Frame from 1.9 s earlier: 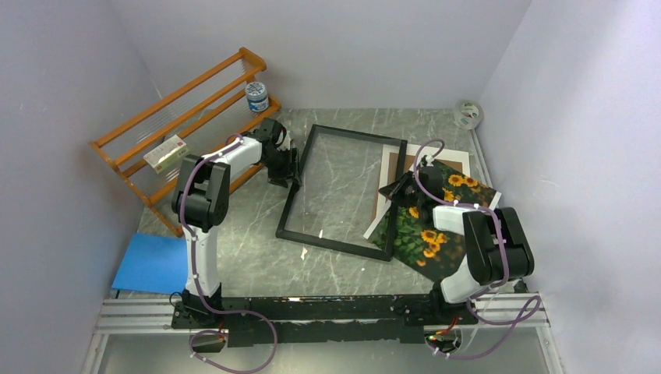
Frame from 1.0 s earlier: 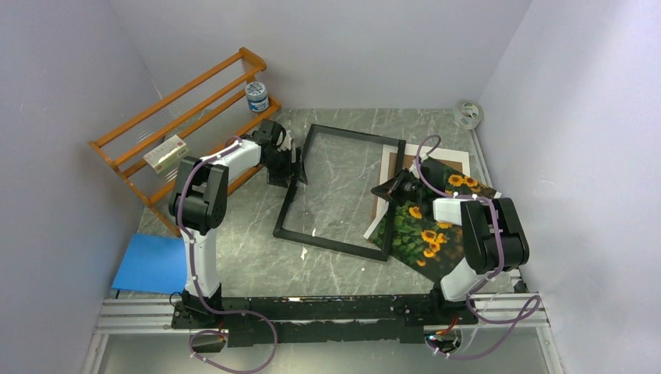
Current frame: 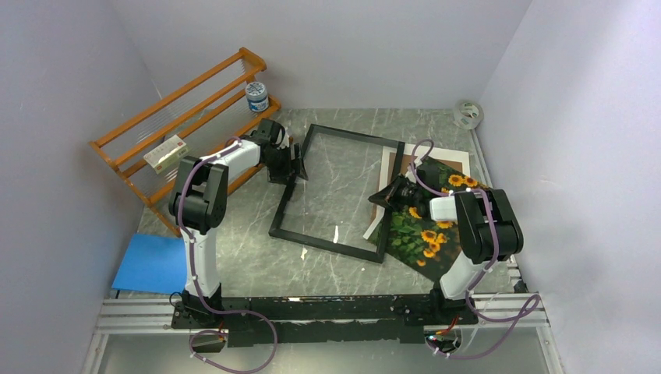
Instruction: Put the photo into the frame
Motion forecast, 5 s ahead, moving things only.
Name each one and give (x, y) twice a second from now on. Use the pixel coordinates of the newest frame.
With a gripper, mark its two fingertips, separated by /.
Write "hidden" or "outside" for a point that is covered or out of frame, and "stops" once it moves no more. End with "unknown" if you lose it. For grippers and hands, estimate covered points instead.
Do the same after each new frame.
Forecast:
robot's left gripper: (287, 183)/(306, 179) (287, 183)/(305, 178) (286, 181)/(304, 175) (277, 181)/(296, 173) (271, 185)/(282, 180) (259, 184)/(272, 180) (259, 188)/(279, 181) (268, 191)/(288, 186) (272, 188)/(291, 183) (277, 186)/(294, 182) (280, 185)/(293, 182)
robot's right gripper: (370, 198)/(370, 198) (370, 200)/(370, 200) (365, 191)/(365, 191) (363, 183)/(363, 183) (355, 158)/(355, 158) (347, 157)/(347, 157) (359, 191)/(359, 191) (362, 197)/(362, 197) stops

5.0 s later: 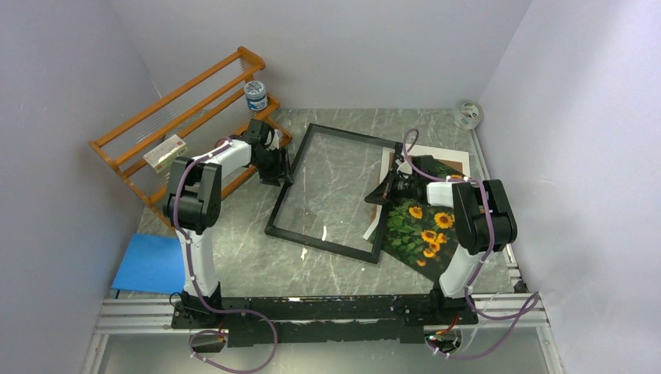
robot's left gripper: (280, 185)/(293, 182) (281, 185)/(293, 182) (280, 185)/(297, 181) (285, 171)/(306, 168) (296, 146)/(312, 147) (298, 137)/(313, 139) (301, 137)/(310, 138) (299, 137)/(312, 138) (297, 138)/(316, 139) (289, 142)/(310, 142) (275, 157)/(296, 156)

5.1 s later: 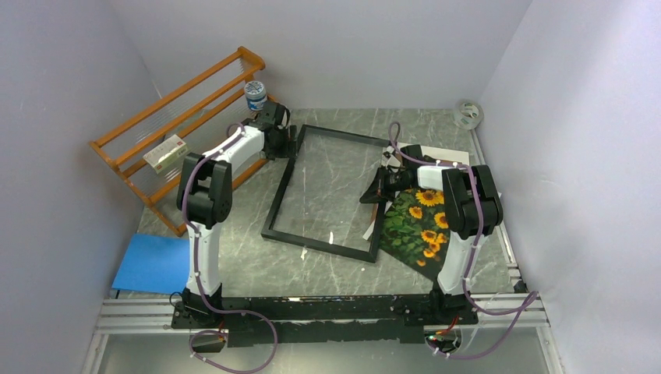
robot's left gripper: (275, 159)/(295, 158) (283, 164)/(290, 163) (285, 163)/(289, 163) (285, 163)/(288, 163) (285, 163)/(288, 163) (285, 163)/(288, 163) (285, 163)/(288, 163) (279, 170)/(289, 168) (253, 142)/(268, 139) (245, 150)/(268, 144) (262, 170)/(285, 165)
robot's right gripper: (360, 201)/(360, 201) (360, 201)/(360, 201) (355, 203)/(355, 203) (356, 204)/(356, 204) (356, 204)/(356, 204) (356, 202)/(356, 202) (350, 199)/(351, 200) (347, 182)/(347, 182) (337, 155)/(337, 155) (332, 173)/(332, 173) (344, 193)/(344, 193)

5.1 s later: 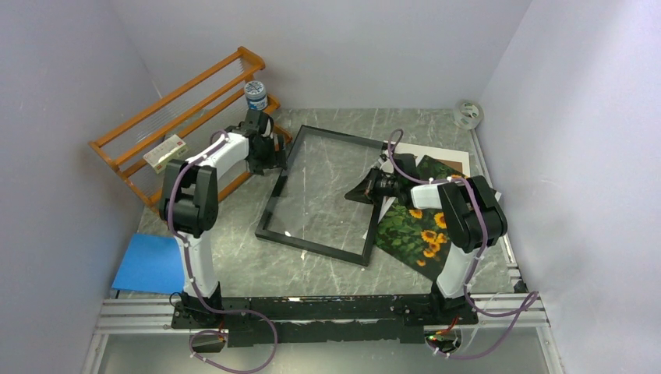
robot's left gripper: (264, 173)/(287, 169) (269, 178)/(290, 175) (274, 177)/(292, 174) (277, 177)/(291, 174) (277, 177)/(291, 175) (276, 177)/(291, 174) (271, 177)/(288, 174) (269, 181)/(286, 178) stops
robot's right gripper: (345, 196)/(345, 196) (347, 200)/(347, 200) (350, 201)/(350, 201) (351, 201)/(351, 201) (352, 202)/(352, 202) (348, 197)/(360, 205) (364, 185)/(379, 193) (350, 156)/(358, 160) (331, 140)/(338, 143) stops

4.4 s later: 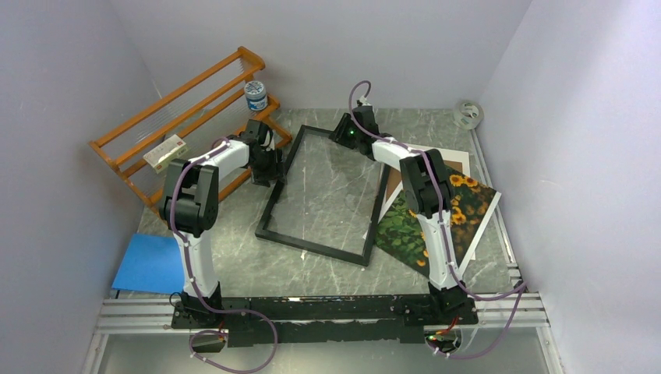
sunflower photo: (437, 219) (437, 219) (437, 219) (437, 219) (437, 219) (437, 219) (437, 219) (435, 217) (431, 212) stops
white mat border: (424, 199) (424, 199) (424, 199) (424, 199) (424, 199) (424, 199) (424, 199) (423, 198) (420, 194) (417, 192) (413, 191)
robot's left gripper: (270, 185)/(286, 182) (271, 185)/(287, 182) (269, 179)/(287, 176) (262, 187)/(282, 183) (302, 179)/(321, 180) (347, 197)/(363, 202) (367, 206)/(382, 212) (365, 204)/(381, 209) (379, 195)/(394, 200) (390, 200)/(402, 205) (396, 207)/(408, 212)
robot's right gripper: (331, 137)/(337, 140) (330, 136)/(335, 139) (337, 126)/(346, 130) (397, 172)/(414, 183) (450, 210)/(471, 231) (459, 232)/(472, 259) (453, 240)/(464, 266) (449, 242)/(463, 265) (462, 222)/(476, 246) (473, 224)/(480, 243) (472, 226)/(475, 247)

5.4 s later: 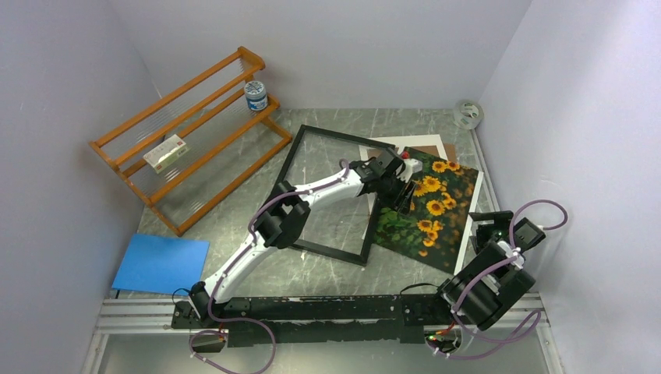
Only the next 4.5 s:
sunflower photo: (427, 209) (426, 208) (425, 208) (424, 207) (424, 207) (413, 199) (405, 194) (399, 190) stops
white mat border: (410, 190) (407, 189) (405, 188) (404, 188) (404, 187) (396, 184) (390, 181) stops
brown backing board: (416, 194) (416, 194) (415, 193) (415, 193) (414, 192) (405, 188) (400, 186) stops
robot's left gripper: (397, 209)/(407, 215) (392, 202)/(402, 208) (380, 186)/(393, 191) (373, 194)/(386, 197) (373, 197)/(386, 201) (372, 198)/(385, 202) (384, 189)/(397, 192) (396, 199)/(409, 203) stops
robot's right gripper: (471, 214)/(473, 236) (473, 209)/(476, 229) (473, 188)/(484, 210) (470, 209)/(482, 235) (464, 227)/(474, 254) (450, 212)/(459, 234) (444, 202)/(450, 219) (442, 197)/(447, 213) (453, 204)/(457, 215) (447, 197)/(451, 208)

